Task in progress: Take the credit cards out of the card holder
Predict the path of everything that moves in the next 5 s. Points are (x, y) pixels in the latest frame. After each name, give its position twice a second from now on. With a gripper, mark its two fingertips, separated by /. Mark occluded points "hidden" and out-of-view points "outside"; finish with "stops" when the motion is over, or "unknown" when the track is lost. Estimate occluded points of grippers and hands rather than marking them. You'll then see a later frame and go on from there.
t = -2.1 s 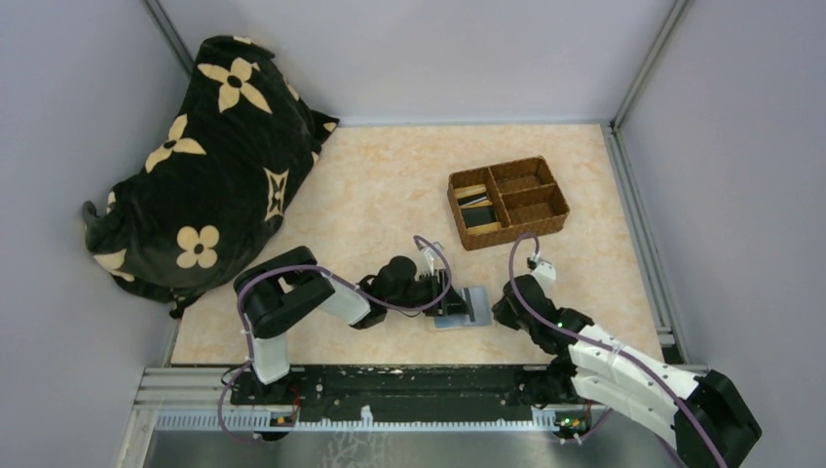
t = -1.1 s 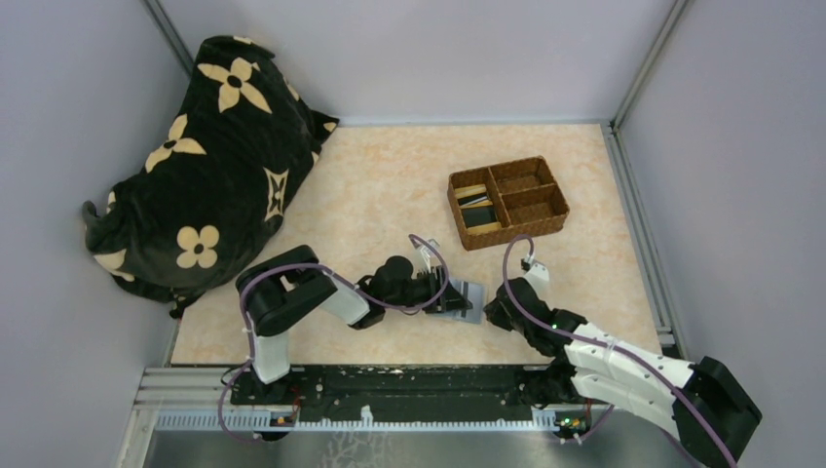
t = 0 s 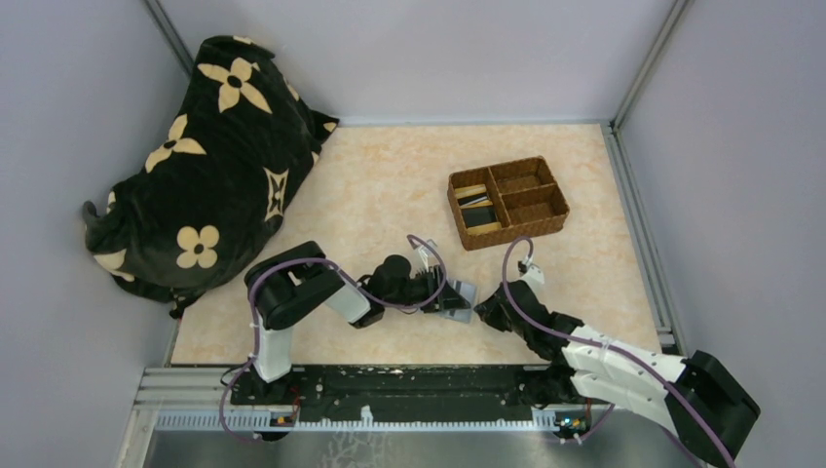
light blue card holder: (448, 299) (444, 301) (434, 304) (431, 304) (430, 304) (428, 304) stops
grey credit card with black stripe: (462, 301) (456, 303) (445, 303) (442, 303) (440, 303) (438, 304) (434, 304) (429, 305) (420, 305) (411, 306) (400, 300)
robot's left gripper: (463, 306)/(470, 305) (454, 307)/(459, 306) (444, 308)/(449, 307) (440, 309)/(440, 309) (441, 309)/(441, 309) (440, 310)/(440, 310) (436, 312)/(437, 311) (428, 311)/(429, 310) (420, 313)/(422, 312) (412, 317)/(412, 317) (400, 310)/(400, 310)
robot's right gripper: (476, 309)/(476, 309) (475, 312)/(475, 312) (474, 312)/(474, 312) (475, 312)/(475, 312) (463, 311)/(463, 311) (448, 306)/(448, 306) stops

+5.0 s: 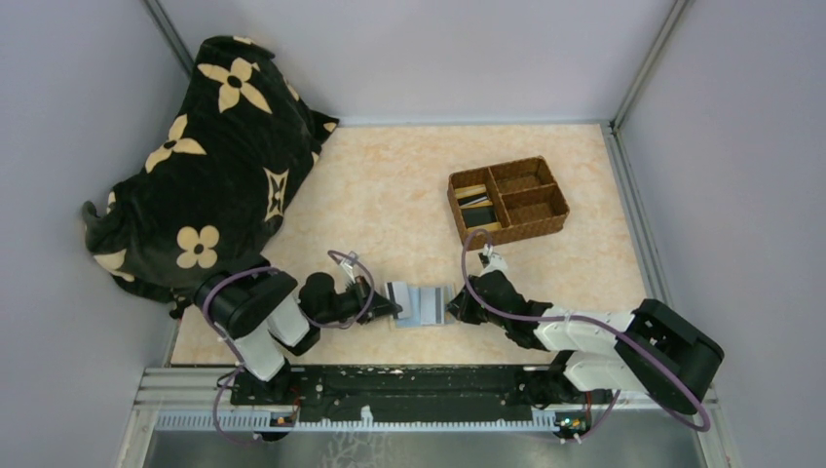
grey credit card with black stripe: (399, 300) (409, 277) (426, 278) (431, 273) (446, 250) (481, 187) hidden hidden hidden hidden (447, 268)
robot's left gripper: (401, 307)/(401, 307) (411, 285)/(411, 285) (426, 289)/(426, 289) (436, 280)/(436, 280) (435, 279)/(435, 282) (425, 292)/(426, 296) (426, 299)/(426, 302) (420, 311)/(421, 313) (420, 315)/(421, 316) (421, 316)/(423, 315) (433, 277)/(431, 287)
robot's right gripper: (447, 307)/(447, 307) (448, 298)/(449, 298) (443, 275)/(449, 272) (440, 281)/(443, 279) (448, 275)/(448, 275) (494, 192)/(494, 192) (527, 193)/(527, 193) (521, 202)/(521, 202) (518, 205)/(518, 205) (509, 197)/(509, 197) (468, 258)/(468, 258)

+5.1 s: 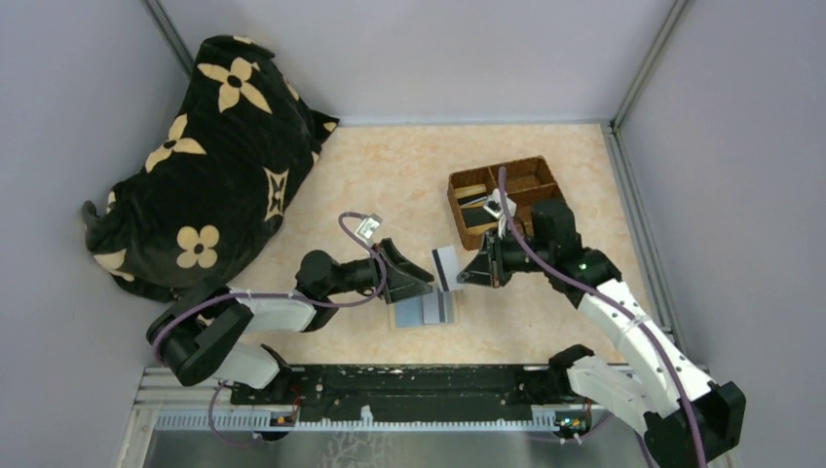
grey credit card with black stripe: (447, 268) (439, 276) (435, 275) (434, 273) (437, 273) (459, 250) (492, 213) (518, 209) stops
robot's left gripper: (433, 276)/(432, 287) (433, 278)/(433, 285) (433, 282)/(433, 282) (432, 282)/(432, 282) (438, 281)/(438, 281) (430, 282)/(432, 285) (397, 280)/(403, 284) (385, 284)/(393, 288) stops
robot's right gripper: (458, 276)/(458, 276) (450, 285)/(450, 285) (447, 285)/(447, 285) (446, 282)/(448, 280) (445, 275)/(446, 275) (445, 270)/(445, 270) (488, 198)/(488, 198) (521, 195)/(521, 195) (517, 196)/(517, 196) (516, 202)/(516, 202) (516, 203)/(516, 203)

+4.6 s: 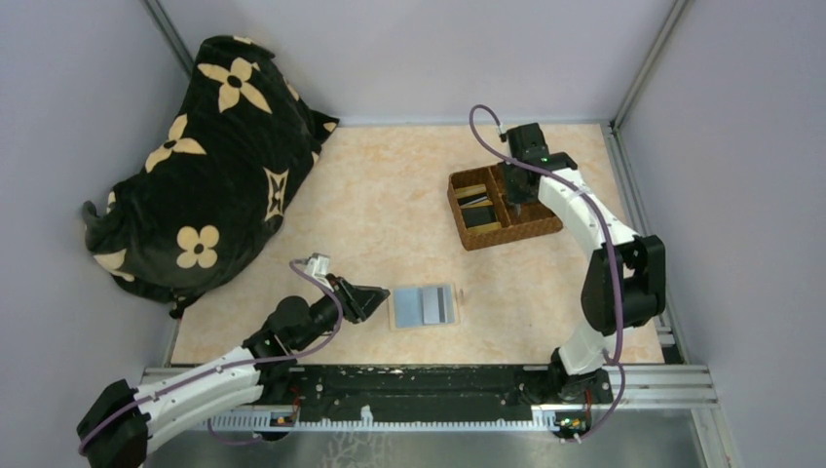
robot's left gripper: (380, 288)/(387, 290) (381, 287)/(388, 289) (380, 285)/(387, 287) (379, 285)/(386, 287) (379, 284)/(385, 286) (386, 291)/(391, 293) (403, 312)/(410, 315) (413, 316)/(421, 319) (428, 305)/(438, 309) (421, 302)/(431, 306) (417, 310)/(428, 313)
robot's right gripper: (516, 200)/(516, 200) (516, 203)/(516, 203) (514, 209)/(514, 209) (512, 212)/(512, 212) (508, 214)/(512, 212) (485, 209)/(489, 207) (457, 297)/(457, 297) (451, 305)/(451, 305) stops

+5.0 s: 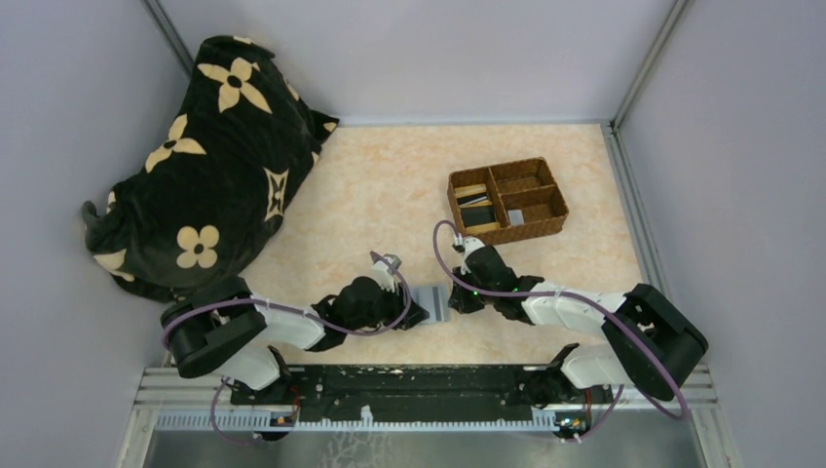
robot's left gripper: (418, 310)/(428, 313) (424, 308)/(434, 311) (426, 309)/(436, 312) (430, 309)/(439, 312) (428, 312)/(436, 315) (421, 317)/(430, 320) (423, 318)/(431, 321) (423, 321)/(427, 323) (425, 325)/(425, 325) (421, 320)/(421, 320) (413, 320)/(413, 320)

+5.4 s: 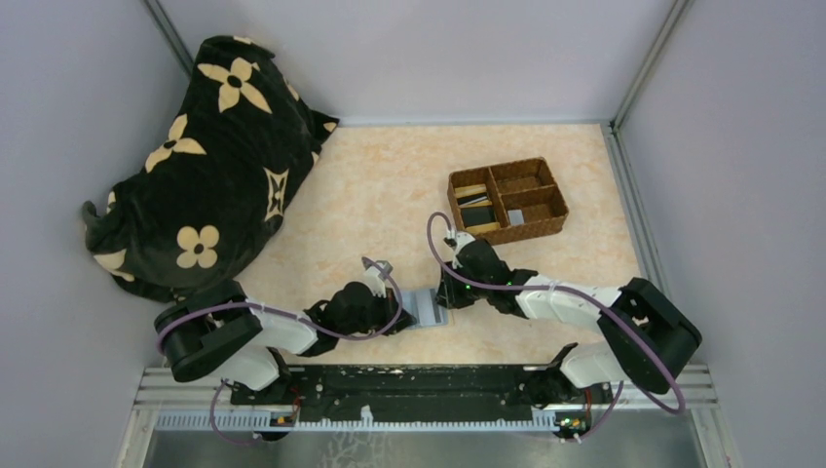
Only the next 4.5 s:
robot's left gripper: (415, 319)/(415, 319) (414, 319)/(414, 319) (414, 319)/(414, 319) (414, 319)/(414, 319) (414, 320)/(414, 320) (414, 322)/(414, 322) (400, 327)/(404, 328) (373, 318)/(381, 320) (379, 325)/(379, 325) (383, 322)/(383, 322)
robot's right gripper: (434, 301)/(439, 299) (430, 302)/(440, 300) (425, 305)/(434, 302) (428, 307)/(437, 304) (426, 307)/(435, 305) (408, 319)/(414, 317) (409, 323)/(415, 321) (403, 329)/(409, 327) (404, 319)/(406, 318) (416, 312)/(417, 311)

